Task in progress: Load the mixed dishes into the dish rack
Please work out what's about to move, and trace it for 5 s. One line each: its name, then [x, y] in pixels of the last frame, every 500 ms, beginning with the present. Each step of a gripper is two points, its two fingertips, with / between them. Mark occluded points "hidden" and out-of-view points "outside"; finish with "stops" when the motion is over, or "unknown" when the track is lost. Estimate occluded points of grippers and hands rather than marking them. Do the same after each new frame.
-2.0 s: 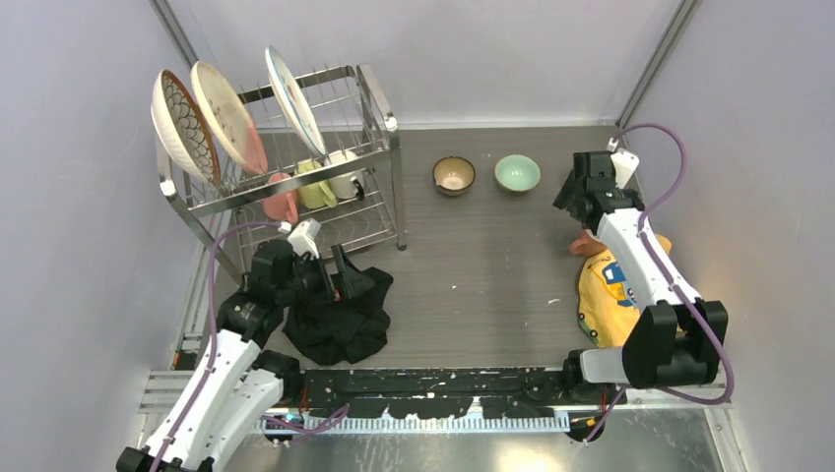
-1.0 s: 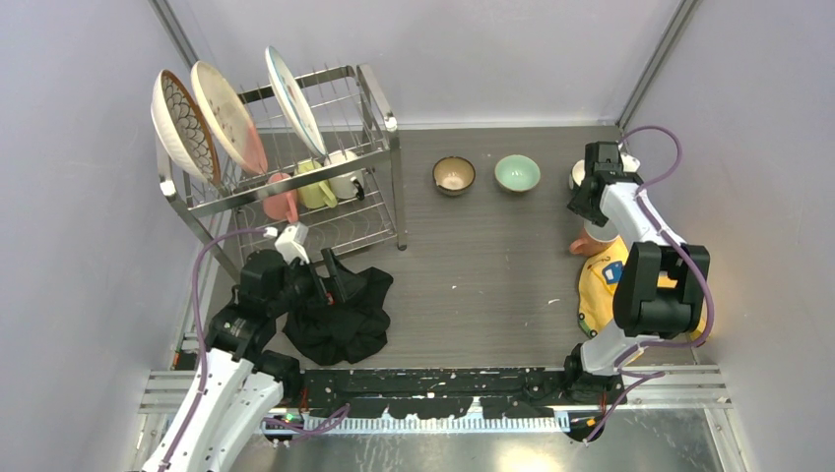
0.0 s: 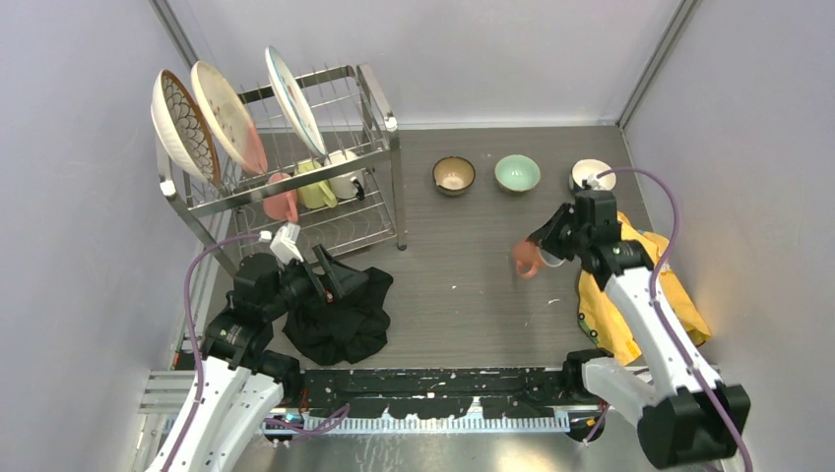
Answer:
salmon pink mug: [536, 257] [465, 263] [412, 253] [387, 241] [372, 243] [358, 243] [344, 241] [335, 240] hidden hidden hidden
left gripper: [367, 275]/[354, 296] [376, 274]/[364, 292] [381, 265]/[371, 283] [386, 258]/[375, 276] [383, 261]/[377, 271] [373, 261]/[368, 268] [361, 260]/[357, 266] [347, 255]/[344, 260] [329, 244]/[329, 248] [310, 232]/[314, 236] [300, 226]/[304, 230]
right gripper: [531, 239]/[538, 245] [468, 248]/[473, 255] [420, 242]/[424, 249] [397, 231]/[401, 238] [384, 234]/[388, 240] [389, 231]/[395, 240] [399, 226]/[408, 238] [410, 224]/[420, 238] [421, 227]/[432, 242] [433, 230]/[443, 245] [450, 233]/[459, 247]

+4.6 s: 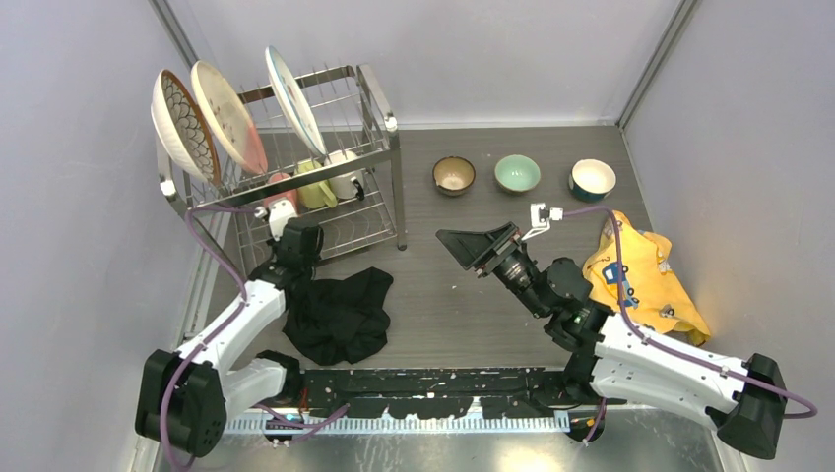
left gripper: [308, 231]/[312, 235] [297, 225]/[301, 228] [285, 218]/[291, 221] [283, 214]/[288, 216] [283, 214]/[288, 216] [278, 214]/[284, 216] [274, 214]/[280, 216] [268, 213]/[273, 215] [264, 208]/[269, 211] stops
right gripper: [437, 231]/[447, 245] [455, 233]/[464, 248] [472, 236]/[480, 251] [478, 234]/[486, 253] [403, 215]/[411, 245] [381, 185]/[385, 214] [376, 188]/[385, 207] stops

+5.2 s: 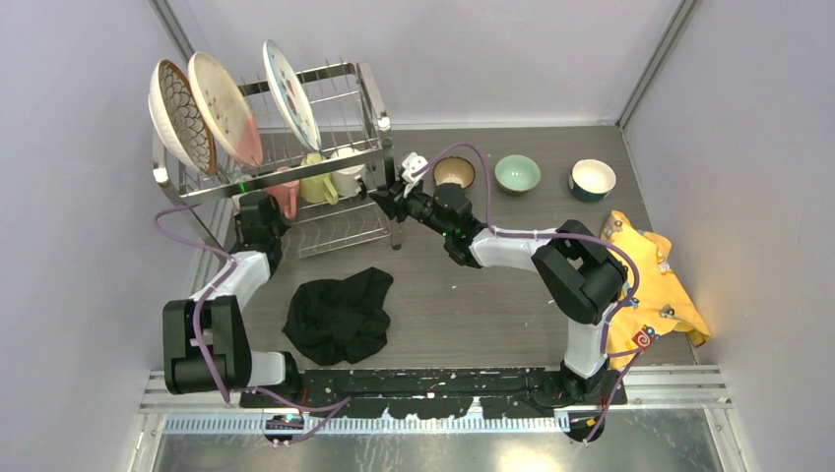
left gripper: [264, 206]/[269, 209] [267, 210]/[283, 221] [270, 214]/[297, 233] [280, 209]/[304, 223] [284, 201]/[305, 209] [286, 198]/[307, 205] [288, 201]/[310, 211] [289, 204]/[313, 217] [276, 206]/[300, 221] [260, 208]/[285, 224] [257, 203]/[281, 217]

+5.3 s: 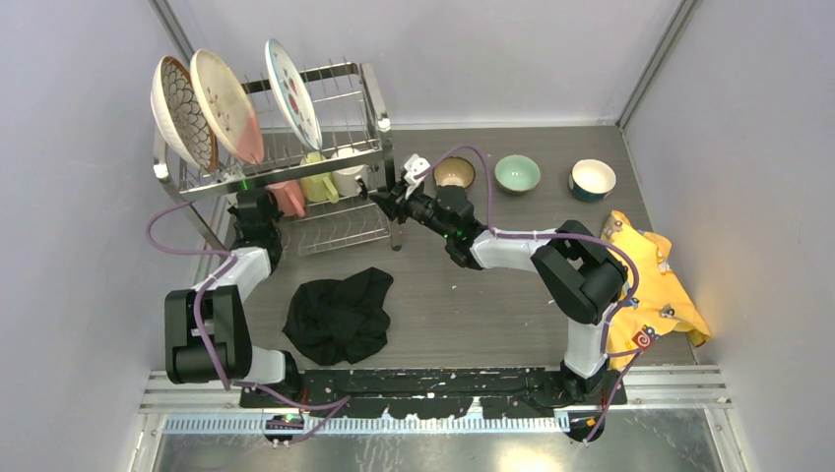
left gripper: [256, 200]/[279, 213] [257, 197]/[282, 213] [258, 196]/[284, 213] [260, 193]/[286, 211] [261, 192]/[287, 210] [264, 193]/[291, 219] [266, 192]/[296, 224] [292, 219]/[296, 247] [319, 247]/[295, 270] [352, 261]/[341, 284] [385, 274]/[391, 297]
right gripper: [373, 192]/[382, 203] [373, 192]/[382, 203] [373, 192]/[382, 203] [373, 192]/[382, 203] [373, 192]/[382, 204] [371, 202]/[387, 221] [373, 210]/[393, 237] [406, 224]/[429, 241] [440, 239]/[465, 245] [470, 221]/[495, 237] [499, 201]/[524, 228]

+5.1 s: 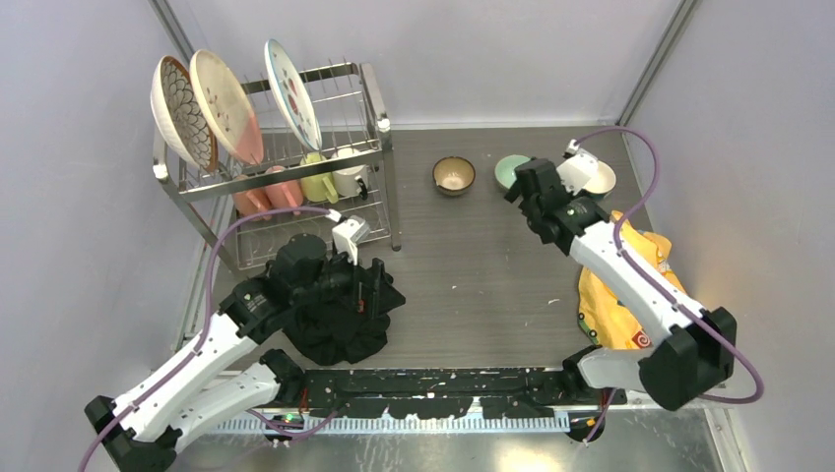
dark teal bowl with white interior: [592, 180] [592, 180] [592, 180] [593, 181] [585, 191] [536, 216] [479, 252] [451, 276] [444, 280] stops
left gripper: [394, 278]/[404, 301] [377, 283]/[376, 308] [363, 287]/[352, 317] [356, 286]/[346, 318] [342, 289]/[333, 321] [339, 289]/[331, 321] [340, 286]/[331, 319] [343, 279]/[329, 315] [345, 276]/[329, 313] [371, 260]/[364, 293] [443, 279]/[428, 306]
right gripper: [508, 196]/[532, 226] [543, 186]/[563, 203] [564, 177]/[582, 183] [567, 173]/[580, 177] [561, 188]/[568, 189] [514, 213]/[520, 213] [455, 255]/[462, 253] [427, 284]/[434, 281] [410, 293]/[431, 285] [459, 252]/[484, 255] [495, 238]/[521, 250]

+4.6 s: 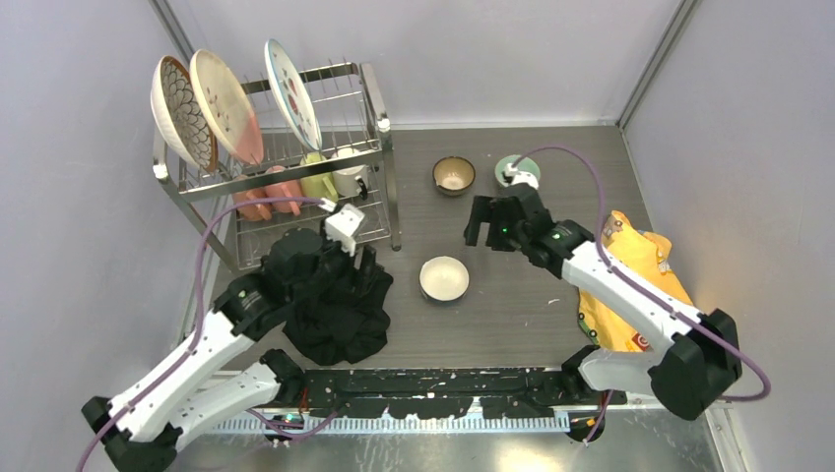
dark teal bowl with white interior: [444, 280] [444, 280] hidden hidden [437, 283] [413, 283] [386, 258] [368, 239] [360, 227] [360, 219] [364, 211]
left gripper: [376, 257]/[370, 289] [460, 284]/[443, 310] [462, 287]/[451, 314] [457, 293]/[450, 311] [446, 299]/[442, 308] [427, 284]/[423, 292] [395, 249]/[391, 257] [371, 227]/[367, 235] [359, 212]/[356, 220] [357, 202]/[354, 210] [361, 195]/[358, 203]
right gripper: [468, 244]/[494, 249] [502, 236]/[528, 250] [503, 242]/[531, 258] [505, 244]/[531, 259] [504, 245]/[530, 261] stops

